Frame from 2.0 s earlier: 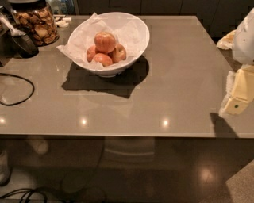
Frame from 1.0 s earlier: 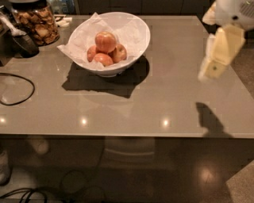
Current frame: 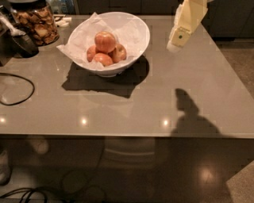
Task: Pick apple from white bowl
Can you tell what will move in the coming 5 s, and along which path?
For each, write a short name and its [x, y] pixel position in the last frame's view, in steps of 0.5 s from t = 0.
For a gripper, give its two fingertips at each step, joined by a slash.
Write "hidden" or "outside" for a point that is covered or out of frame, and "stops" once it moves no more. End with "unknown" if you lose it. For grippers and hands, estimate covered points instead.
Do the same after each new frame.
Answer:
robot gripper with yellow fingers: [171, 50]/[179, 0] [155, 46]/[166, 0] [142, 44]/[154, 0] [136, 44]/[148, 6] [131, 45]/[142, 9] [127, 45]/[137, 11] [121, 50]/[132, 15] [116, 51]/[128, 16] [113, 51]/[125, 17] [108, 50]/[122, 20] [104, 47]/[118, 21]

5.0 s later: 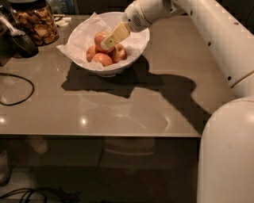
red-yellow apple: [105, 42] [105, 42] [105, 42] [105, 42] [105, 42] [105, 42] [105, 42] [105, 41] [106, 41] [101, 34] [97, 26]
robot gripper with yellow fingers: [104, 47]/[118, 21] [101, 47]/[116, 22] [100, 49]/[114, 24] [99, 51]/[112, 27] [98, 52]/[111, 28] [98, 53]/[110, 29] [98, 54]/[110, 30] [99, 51]/[104, 36] [99, 50]/[104, 37] [95, 44]/[100, 30] [91, 38]/[97, 22]

